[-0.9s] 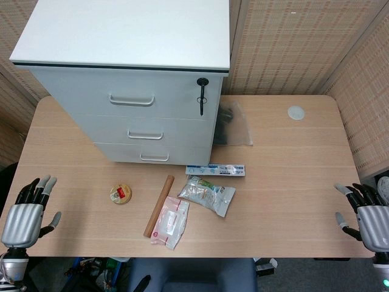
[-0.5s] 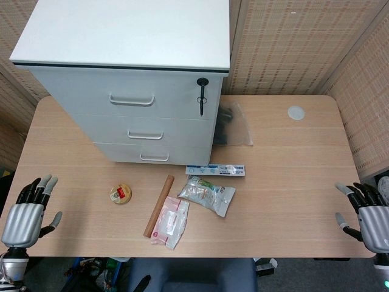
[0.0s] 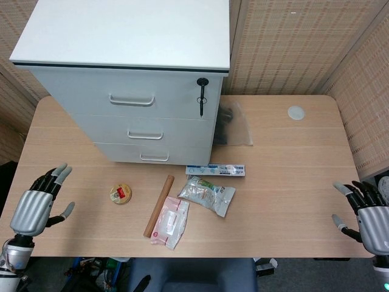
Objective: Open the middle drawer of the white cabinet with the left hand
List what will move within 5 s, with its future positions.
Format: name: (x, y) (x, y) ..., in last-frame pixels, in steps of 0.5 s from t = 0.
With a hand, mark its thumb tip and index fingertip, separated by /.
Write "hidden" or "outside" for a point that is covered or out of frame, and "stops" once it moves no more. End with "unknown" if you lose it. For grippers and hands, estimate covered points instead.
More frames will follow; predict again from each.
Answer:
white middle drawer: (146, 132) (146, 132) (146, 132) (146, 132) (146, 132) (146, 133) (144, 138) (143, 143) (142, 145) (141, 150) (140, 155)
left robot hand: (73, 203)/(70, 168) (106, 188)/(114, 162) (125, 172)/(141, 153) (128, 159)/(144, 140) (129, 156)/(145, 136) (131, 155)/(146, 135) (132, 164)/(148, 146) (132, 176)/(150, 159) (131, 182)/(150, 164) (128, 191)/(148, 174) (127, 204)/(150, 186)
right robot hand: (334, 215)/(334, 183) (327, 217)/(325, 185) (323, 217)/(321, 186) (324, 217)/(323, 186) (326, 217)/(325, 186) (328, 217)/(326, 186) stops

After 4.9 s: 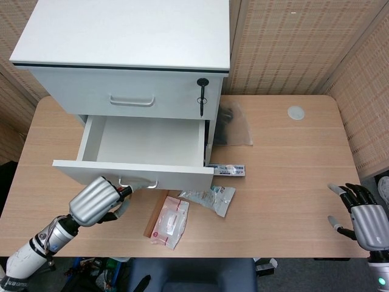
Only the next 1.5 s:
left robot hand: (127, 202)/(149, 184) (128, 210)/(152, 193) (119, 213)/(140, 196) (85, 207)/(95, 193)

